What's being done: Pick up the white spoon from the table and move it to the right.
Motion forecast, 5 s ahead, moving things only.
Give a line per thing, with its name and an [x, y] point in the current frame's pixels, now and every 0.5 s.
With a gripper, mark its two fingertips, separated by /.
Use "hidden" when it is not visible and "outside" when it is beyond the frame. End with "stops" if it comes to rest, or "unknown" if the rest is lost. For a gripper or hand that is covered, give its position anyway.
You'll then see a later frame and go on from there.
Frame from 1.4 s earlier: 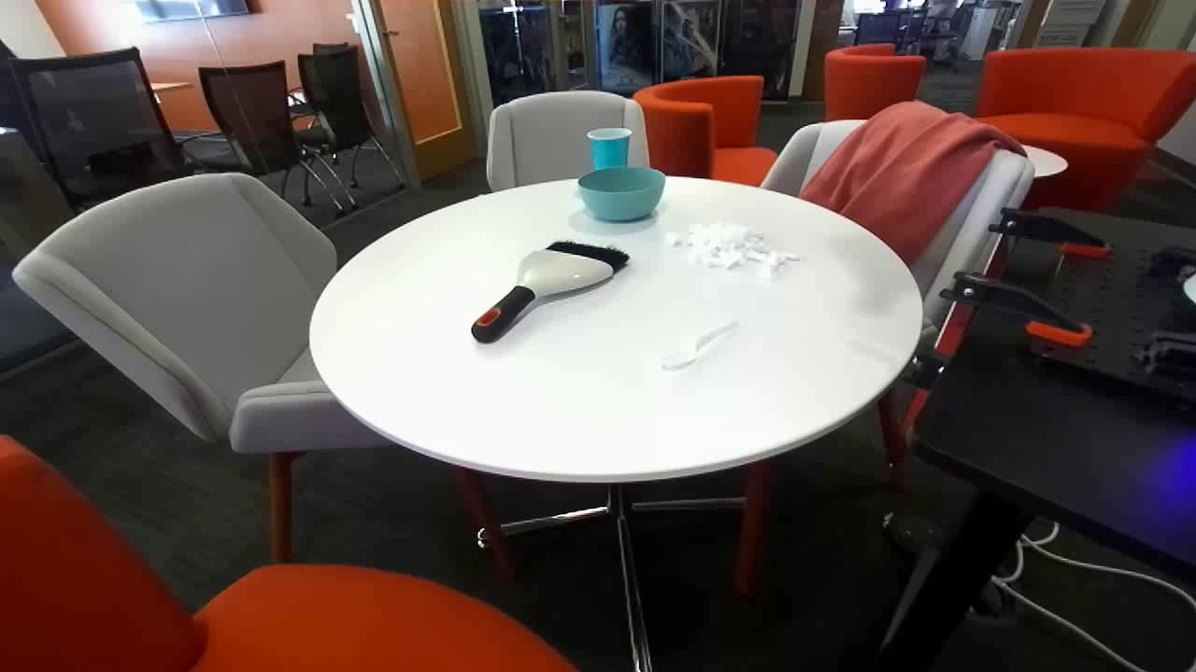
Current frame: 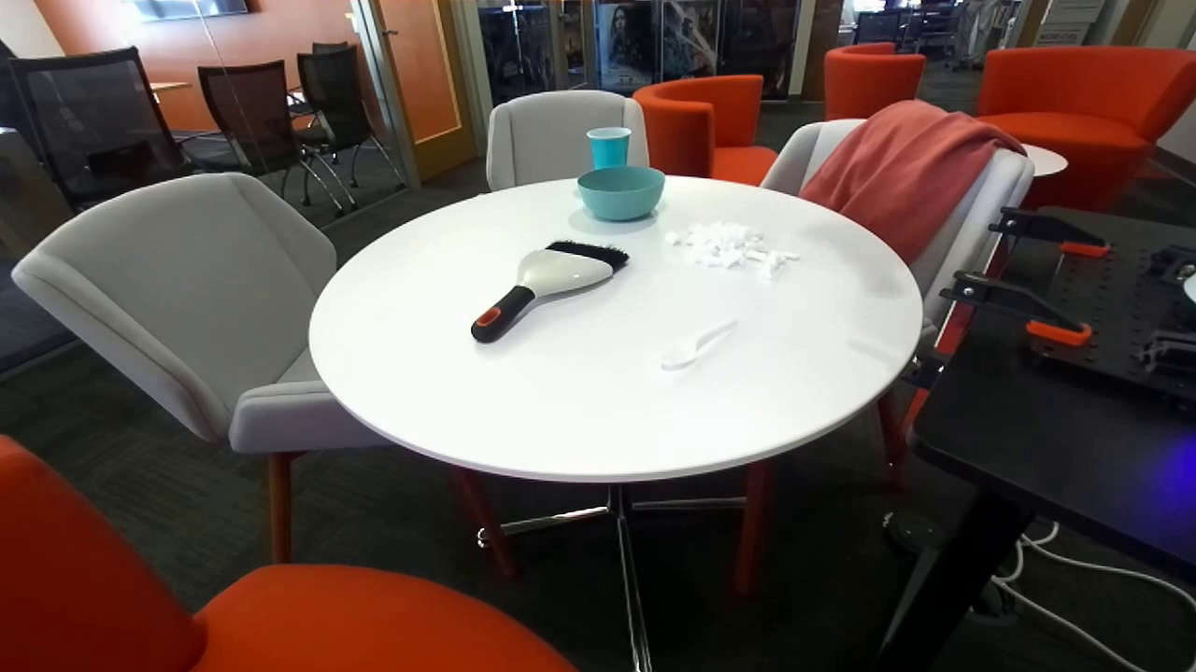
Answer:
white plastic spoon: [697, 347] [697, 347] [697, 347] [697, 347] [697, 347] [697, 347] [696, 347] [692, 348] [688, 349] [691, 324] [702, 269]
black robot gripper: outside outside [792, 97]/[852, 114] [791, 194]/[853, 213] [781, 214]/[843, 236] [737, 260]/[800, 291] [707, 299]/[764, 330] [697, 317]/[735, 340] [687, 336]/[707, 349] [688, 320]/[697, 329] [701, 266]/[708, 274]

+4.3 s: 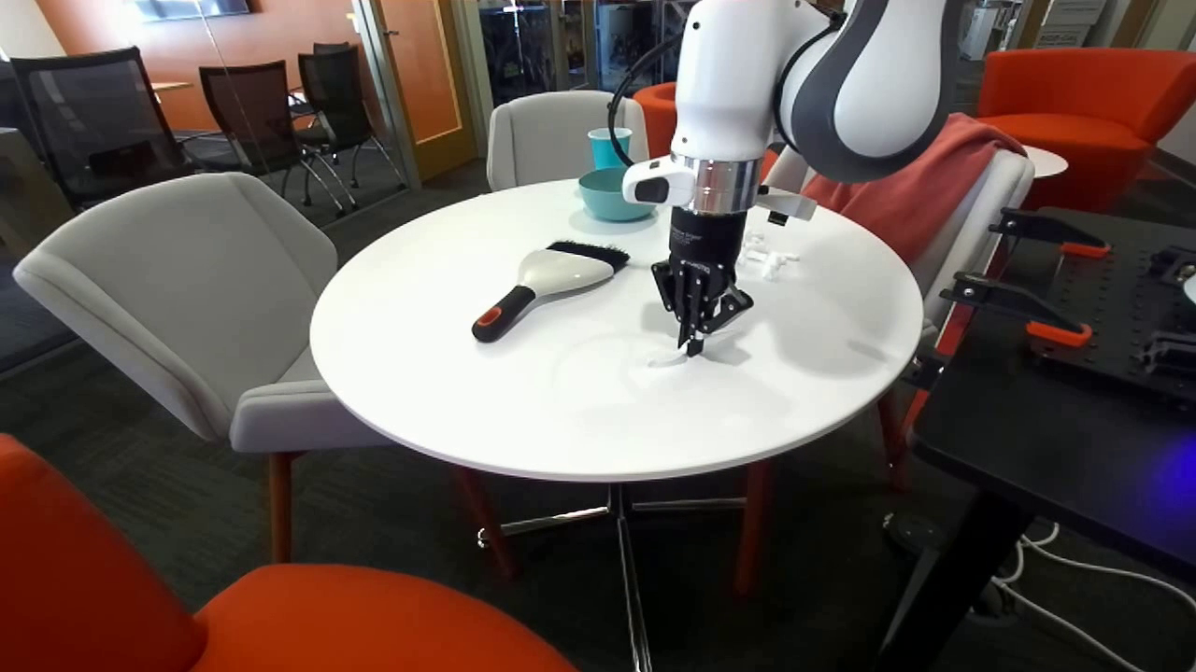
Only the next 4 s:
white plastic spoon: [686, 349] [697, 294] [709, 240] [720, 188] [731, 162] [735, 165] [726, 171] [710, 180] [693, 189]
black robot gripper: [682, 345]/[691, 355] [695, 291]/[703, 299] [707, 237]/[714, 244] [719, 186]/[724, 191] [729, 161]/[727, 165] [734, 163]/[730, 167] [726, 169]/[722, 173] [710, 177]/[706, 181] [693, 185]/[690, 189]

